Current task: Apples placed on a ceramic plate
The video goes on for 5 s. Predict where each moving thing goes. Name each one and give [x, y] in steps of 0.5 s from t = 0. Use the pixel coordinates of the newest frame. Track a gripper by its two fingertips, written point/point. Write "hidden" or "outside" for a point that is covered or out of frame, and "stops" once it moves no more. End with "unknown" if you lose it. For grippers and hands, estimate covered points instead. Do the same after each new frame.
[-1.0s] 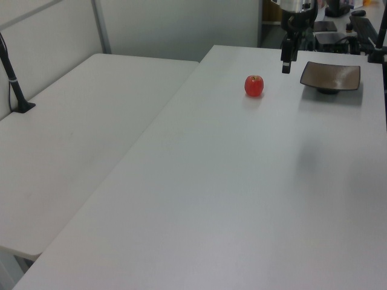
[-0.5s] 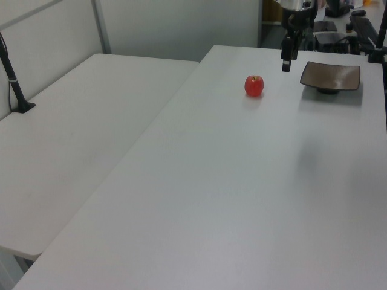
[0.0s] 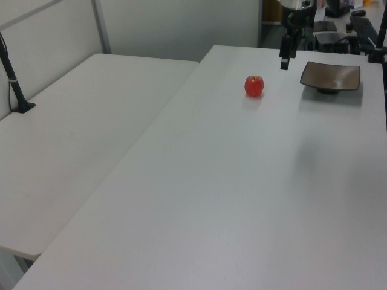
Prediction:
red apple: [254, 86] [254, 86] [254, 86] [254, 86] [254, 86] [254, 86] [254, 86] [254, 86] [254, 85] [253, 78] [264, 62]
gripper: [291, 58]/[284, 69] [278, 51]/[268, 60] [271, 51]/[259, 60] [270, 57]/[257, 67] [264, 63]/[252, 73] [262, 66]/[251, 77] [263, 72]/[251, 82] [261, 74]/[250, 85] [259, 78]/[251, 86] [258, 74]/[250, 82] [265, 55]/[257, 63]

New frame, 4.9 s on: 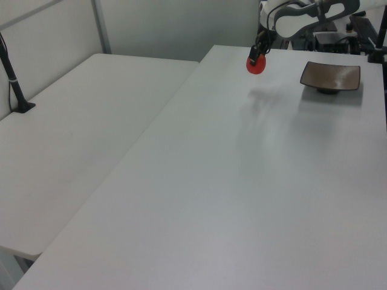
red apple: [256, 63] [290, 57] [311, 62] [321, 67] [325, 72] [329, 75] stops
gripper: [261, 57]/[253, 65] [292, 49]/[288, 58] [311, 53]/[312, 63] [320, 59]/[324, 68] [323, 64]/[328, 73] [322, 62]/[329, 74] [320, 57]/[326, 69] [309, 45]/[309, 58] [307, 36]/[305, 47] [303, 42]/[299, 52] [297, 56]/[291, 67]

